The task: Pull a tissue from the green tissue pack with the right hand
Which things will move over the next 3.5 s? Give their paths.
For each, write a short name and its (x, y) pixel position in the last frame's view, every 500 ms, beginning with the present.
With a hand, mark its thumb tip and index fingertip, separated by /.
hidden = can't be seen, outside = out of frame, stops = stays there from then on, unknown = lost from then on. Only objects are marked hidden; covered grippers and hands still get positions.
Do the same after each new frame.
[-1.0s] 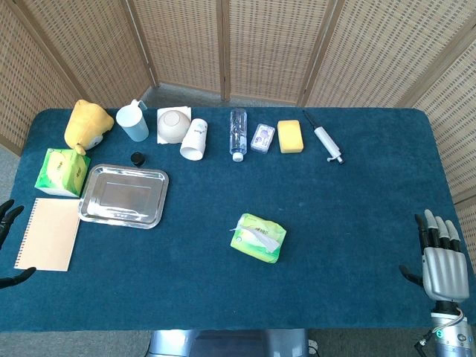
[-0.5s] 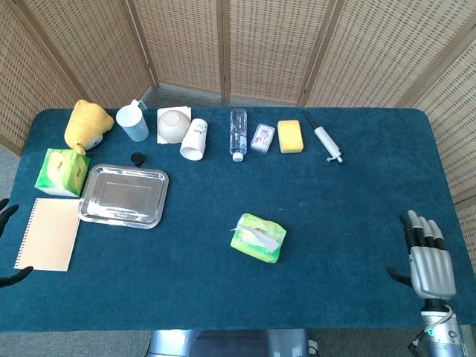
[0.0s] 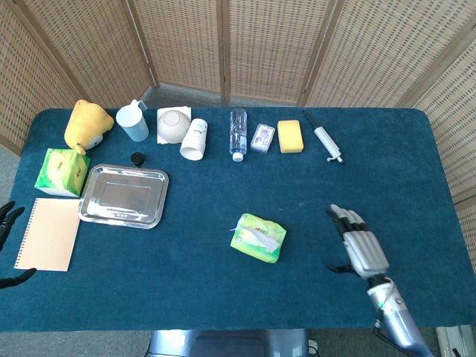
white tissue: (258, 237) (258, 237) (258, 234) (258, 227) (276, 193) (299, 203) (305, 213) (306, 216)
left robot hand: (36, 269)/(24, 208) (32, 267)/(19, 206) (33, 264)/(20, 204) (34, 263)/(21, 203) (35, 264)/(23, 204) (38, 265)/(28, 206) (42, 267)/(34, 208) (43, 270)/(34, 211)
right robot hand: (327, 266)/(327, 210) (284, 254)/(280, 201) (267, 239)/(264, 216) (261, 222)/(260, 214) (284, 185)/(282, 177) (307, 195)/(306, 188) (318, 224)/(310, 183) (333, 235)/(325, 183)

